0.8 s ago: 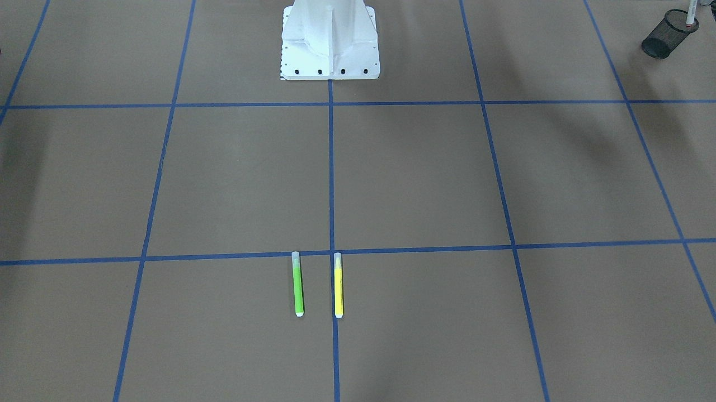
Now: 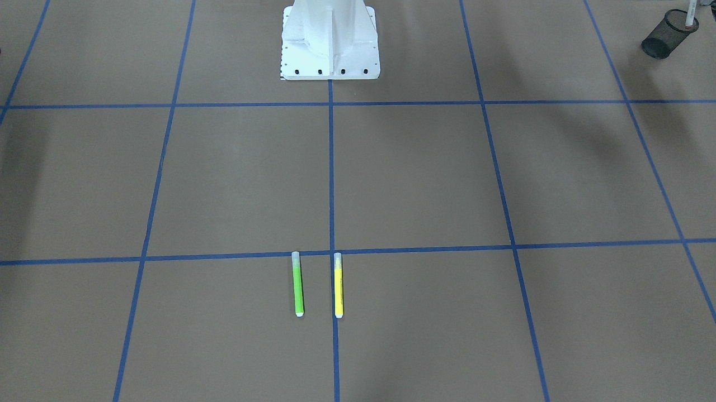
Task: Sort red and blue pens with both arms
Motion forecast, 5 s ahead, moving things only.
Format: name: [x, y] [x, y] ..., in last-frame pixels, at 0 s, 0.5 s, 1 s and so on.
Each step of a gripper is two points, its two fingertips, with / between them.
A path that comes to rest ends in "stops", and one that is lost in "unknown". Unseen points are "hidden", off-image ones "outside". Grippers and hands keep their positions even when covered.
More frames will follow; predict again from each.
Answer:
white marker with red cap: [693, 6] [685, 13] [677, 21] [671, 27] stops
robot's left gripper: outside outside outside outside/[714, 1] outside outside outside outside outside outside outside

